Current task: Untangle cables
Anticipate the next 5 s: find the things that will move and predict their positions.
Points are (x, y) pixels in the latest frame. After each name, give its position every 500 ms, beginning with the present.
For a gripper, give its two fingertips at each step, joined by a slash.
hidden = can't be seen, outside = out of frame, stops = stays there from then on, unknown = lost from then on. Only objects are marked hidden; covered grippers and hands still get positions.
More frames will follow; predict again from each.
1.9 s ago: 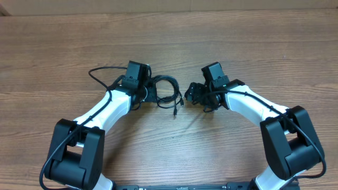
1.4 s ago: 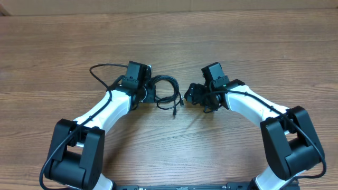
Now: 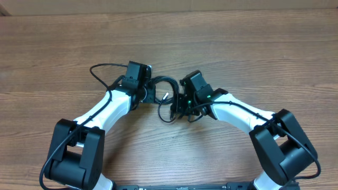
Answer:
tangled black cables: (165, 96) (164, 98) (164, 98) (165, 98) (173, 105) (176, 107) stops
robot's left gripper: (145, 92)/(152, 92) (146, 74)/(156, 74) (147, 86)/(155, 86) (151, 89)/(151, 89) (166, 92)/(166, 92) (169, 93)/(169, 94) (171, 94)/(171, 94) (173, 94)/(173, 94) (173, 93)/(173, 94) (175, 94)/(179, 97) (178, 94)/(179, 94)
robot's right gripper: (172, 110)/(172, 110) (168, 110)/(175, 111) (167, 110)/(176, 111) (171, 97)/(187, 99) (187, 98)/(196, 100) (195, 104)/(202, 106) (194, 105)/(202, 106) (193, 104)/(201, 105) (195, 105)/(203, 106) stops

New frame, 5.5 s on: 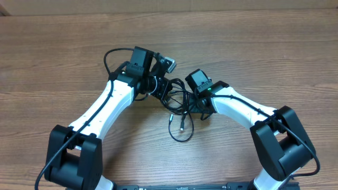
tangled black cables: (177, 103) (170, 104) (166, 105) (168, 106) (168, 106) (168, 106) (166, 107) stops
robot's left gripper: (171, 87)/(171, 87) (148, 88)/(148, 88) (126, 85)/(130, 85) (136, 86)/(146, 86) (142, 91)/(154, 92) (144, 94)/(153, 94) stops
robot's right gripper: (195, 107)/(203, 107) (193, 107)/(200, 108) (197, 109)/(204, 109) (198, 108)/(206, 108) (198, 108)/(206, 109) (196, 108)/(208, 108) (190, 107)/(211, 106) (189, 110)/(212, 108) (182, 105)/(205, 102) (178, 100)/(200, 97) (181, 105)/(202, 101)

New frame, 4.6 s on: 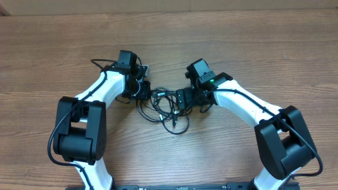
tangled black cables: (165, 107) (165, 107) (165, 107) (165, 107) (168, 105) (165, 102) (161, 100) stops
robot's left gripper: (144, 95)/(151, 96) (144, 95)/(151, 96) (144, 95)/(151, 96) (144, 95)/(151, 96) (145, 95)/(150, 95) (131, 99)/(137, 98) (108, 105)/(121, 100) (94, 112)/(107, 99) (95, 104)/(109, 92) (115, 86)/(133, 84) (122, 94)/(137, 93)
robot's right gripper: (179, 102)/(201, 99) (181, 105)/(202, 101) (182, 101)/(203, 97) (183, 101)/(205, 97) (188, 99)/(208, 95) stops

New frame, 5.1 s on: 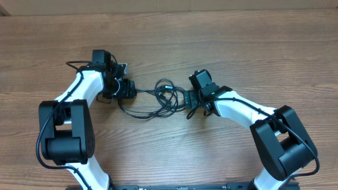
tangled black cables: (160, 100) (161, 101) (160, 103) (157, 105) (154, 107) (152, 107) (151, 107) (149, 107) (148, 107) stops
robot's left gripper: (123, 94)/(136, 94) (134, 96)/(134, 96) (123, 77)/(123, 77) (117, 74)/(117, 74) (98, 94)/(110, 90) (124, 89)/(135, 88) (137, 93)/(145, 95) (139, 94)/(139, 94) (110, 106)/(110, 106) (108, 105)/(108, 105) (108, 87)/(112, 84)

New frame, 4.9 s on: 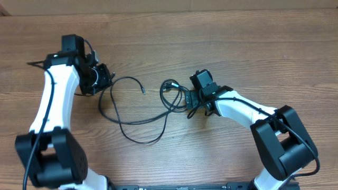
robot's left gripper: (108, 86)/(112, 84) (136, 99)/(140, 97) (153, 103)/(161, 102) (152, 103)/(162, 102) (153, 103)/(162, 102) (153, 102)/(162, 101) (153, 101)/(161, 101) (153, 101)/(161, 101) (153, 101)/(161, 100) (154, 100)/(160, 99) (156, 100)/(157, 99)
robot's right gripper: (190, 99)/(212, 96) (190, 99)/(212, 96) (190, 99)/(212, 96) (190, 99)/(212, 96) (190, 99)/(212, 96) (190, 99)/(212, 96) (190, 99)/(212, 96) (190, 102)/(213, 98) (192, 102)/(206, 100) (183, 94)/(188, 94) (185, 103)/(186, 103)

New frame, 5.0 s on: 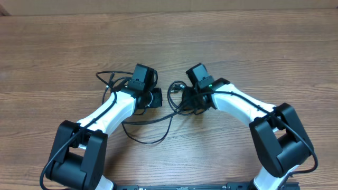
tangled black cables: (151, 108) (147, 113) (145, 116) (146, 115) (145, 115) (143, 115) (142, 115) stops
robot's left gripper: (156, 100)/(157, 99) (156, 100)/(156, 100) (153, 101)/(157, 100) (163, 107)/(166, 106) (163, 108)/(166, 107) (158, 110)/(165, 109) (156, 106)/(162, 105) (154, 104)/(164, 102) (151, 103)/(160, 102) stops
robot's right gripper: (185, 103)/(186, 103) (170, 119)/(170, 119) (172, 111)/(179, 111) (182, 107)/(193, 107) (186, 109)/(187, 108) (186, 109)/(186, 109) (181, 102)/(181, 102) (179, 102)/(179, 102) (173, 100)/(173, 100) (175, 104)/(175, 104) (174, 106)/(174, 106)

